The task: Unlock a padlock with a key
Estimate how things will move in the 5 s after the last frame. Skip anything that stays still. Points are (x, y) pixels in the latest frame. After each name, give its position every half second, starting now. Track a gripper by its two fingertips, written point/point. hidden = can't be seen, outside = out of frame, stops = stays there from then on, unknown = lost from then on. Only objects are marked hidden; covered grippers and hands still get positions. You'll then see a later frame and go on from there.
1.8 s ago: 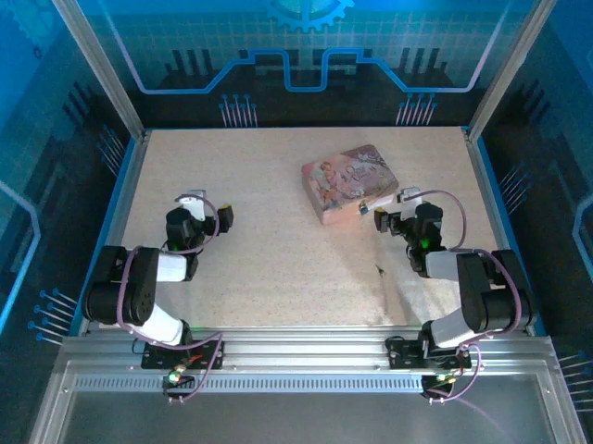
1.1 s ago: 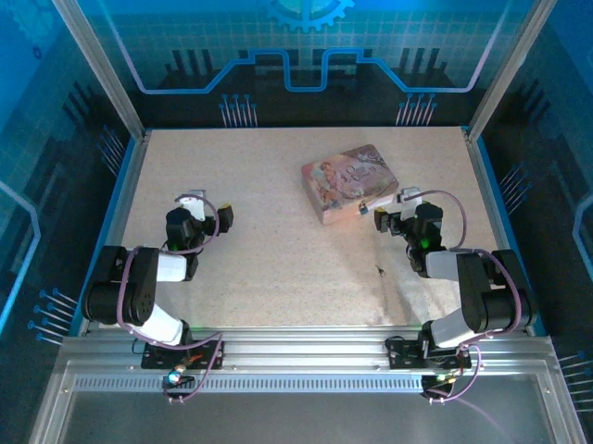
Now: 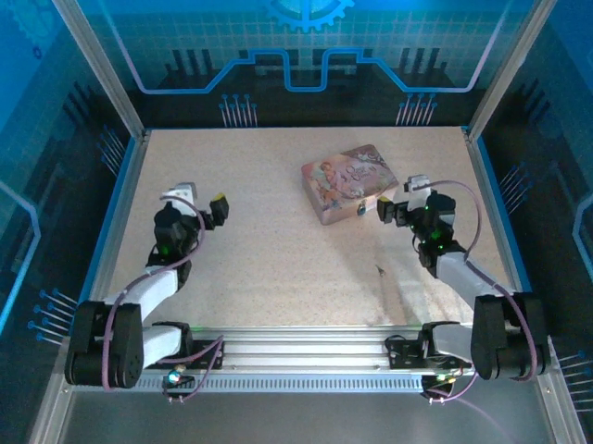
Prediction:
pink illustrated tin box: (350, 184) (350, 184) (350, 184) (350, 184) (345, 189) (330, 202) (315, 214) stops
small blue padlock: (361, 210) (361, 210) (362, 210) (362, 210) (353, 216) (333, 231) (314, 244) stops
robot's left gripper: (183, 194)/(215, 191) (232, 194)/(255, 184) (285, 190)/(305, 181) (309, 185)/(325, 176) (307, 188)/(324, 181) (285, 199)/(304, 191) (272, 204)/(291, 195) (257, 198)/(278, 189) (239, 223)/(261, 214) (252, 248)/(273, 238) (253, 246)/(274, 237)
robot's right gripper: (386, 196)/(418, 193) (390, 173)/(415, 179) (381, 164)/(402, 171) (375, 163)/(393, 171) (370, 173)/(387, 179) (353, 196)/(371, 200) (340, 217)/(359, 220) (350, 215)/(375, 220) (375, 249)/(401, 256) (376, 266)/(394, 273) (377, 267)/(390, 273)

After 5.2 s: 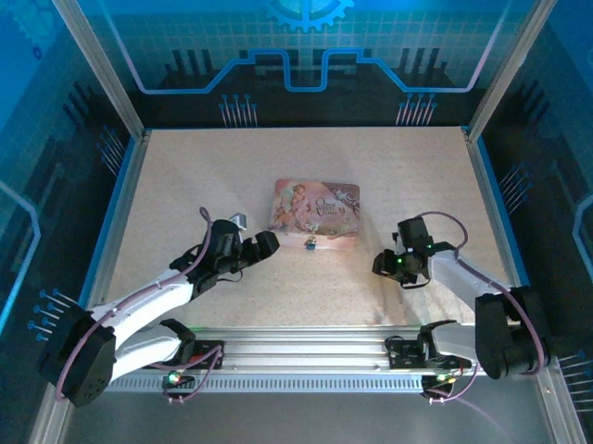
robot's left gripper: (253, 246)/(274, 237) (254, 246)/(274, 237) (254, 246)/(274, 237) (258, 244)/(276, 232) (281, 250)/(291, 232) (299, 253)/(301, 233) (306, 254)/(303, 231) (302, 252)/(299, 238) (300, 252)/(298, 239) (300, 251)/(297, 239) (298, 250)/(297, 244)
robot's right gripper: (378, 269)/(389, 274) (381, 272)/(386, 274) (383, 270)/(383, 270) (377, 265)/(377, 265) (357, 247)/(357, 247) (330, 247)/(331, 247) (311, 246)/(311, 246) (303, 246)/(303, 246) (303, 247)/(303, 247) (300, 249)/(301, 249) (300, 251)/(300, 251)

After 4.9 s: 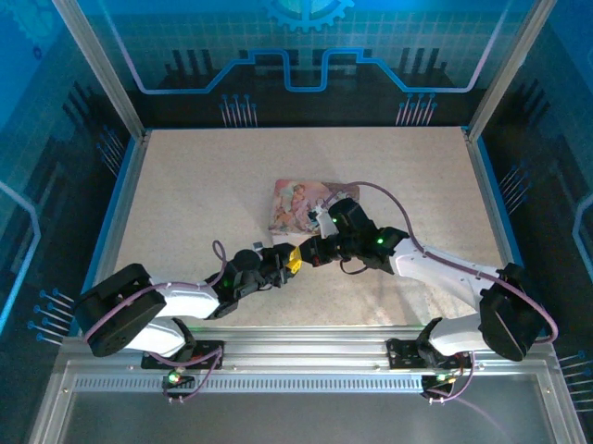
small metal key: hidden hidden hidden hidden (294, 253) (288, 239) (285, 233) (284, 233) (283, 233) (285, 236) (296, 242)
robot's left gripper: (298, 251)/(297, 244) (298, 251)/(297, 244) (297, 249)/(296, 245) (295, 248)/(295, 248) (278, 235)/(278, 235) (275, 216)/(275, 216) (277, 213)/(277, 213) (275, 212)/(276, 212) (274, 212)/(275, 212) (275, 213)/(275, 213) (259, 224)/(280, 222)
robot's right gripper: (300, 251)/(300, 251) (300, 251)/(300, 251) (300, 252)/(300, 252) (302, 254)/(302, 254) (305, 253)/(314, 252) (299, 236)/(304, 235) (286, 242)/(290, 241) (282, 241)/(285, 240) (282, 239)/(283, 239) (287, 238)/(287, 238) (311, 242)/(311, 242)

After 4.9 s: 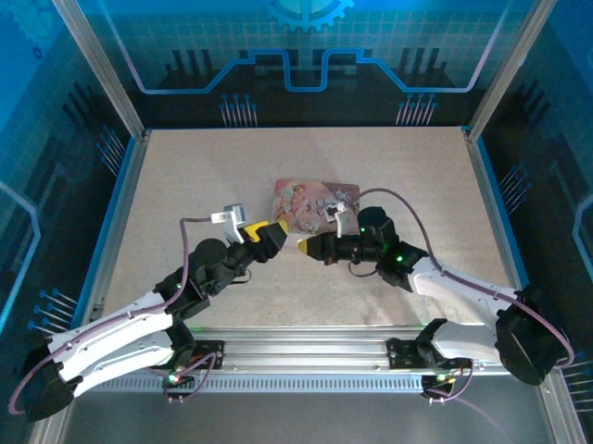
robot's left gripper: (261, 219)/(278, 217) (268, 247)/(292, 248) (282, 250)/(306, 252) (283, 245)/(308, 247) (284, 245)/(308, 247) (288, 242)/(306, 244) (292, 242)/(307, 244) (296, 243)/(307, 245) stops
robot's right gripper: (302, 242)/(302, 242) (334, 234)/(336, 235) (337, 220)/(338, 220) (338, 222)/(338, 222) (331, 228)/(332, 228) (328, 230)/(329, 230) stops

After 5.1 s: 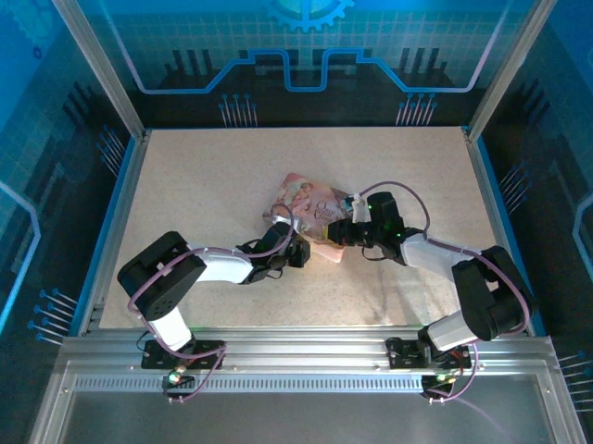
pink illustrated tin box: (313, 216) (314, 216) (310, 218) (310, 219) (309, 220) (309, 220) (309, 220) (309, 220) (309, 220) (306, 219) (301, 218)
small metal key: hidden hidden (329, 265) (322, 265) (317, 263) (314, 260) (313, 259) (313, 259) (312, 258) (311, 257) (309, 254)
robot's right gripper: (326, 231)/(327, 232) (335, 238)/(336, 238) (331, 267)/(332, 267) (326, 269)/(327, 268) (320, 263)/(321, 262) (318, 262)/(319, 261) (317, 262)/(318, 261) (317, 261)/(318, 260) (316, 260)/(318, 259) (315, 258)/(316, 257) (313, 253)/(314, 252)

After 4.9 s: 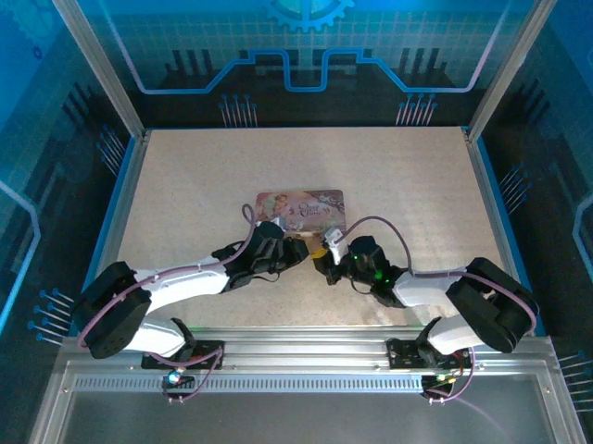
small metal key: (309, 254) (308, 251) (307, 249) (307, 252) (307, 257) (303, 258) (299, 258) (296, 258) stops
robot's left gripper: (301, 247)/(306, 245) (301, 246)/(306, 244) (301, 244)/(305, 242) (302, 248)/(307, 246) (300, 253)/(306, 250) (290, 257)/(304, 248) (278, 260)/(292, 250) (280, 257)/(292, 248) (285, 253)/(293, 246) (289, 247)/(291, 245) (289, 246)/(290, 245)
robot's right gripper: (313, 254)/(314, 253) (310, 251)/(311, 250) (308, 248)/(309, 248) (309, 254)/(310, 253) (308, 259)/(309, 259) (304, 259)/(305, 259) (297, 261)/(298, 261) (295, 260)/(296, 260) (295, 259)/(296, 259) (293, 258)/(297, 259) (301, 257)/(312, 257)

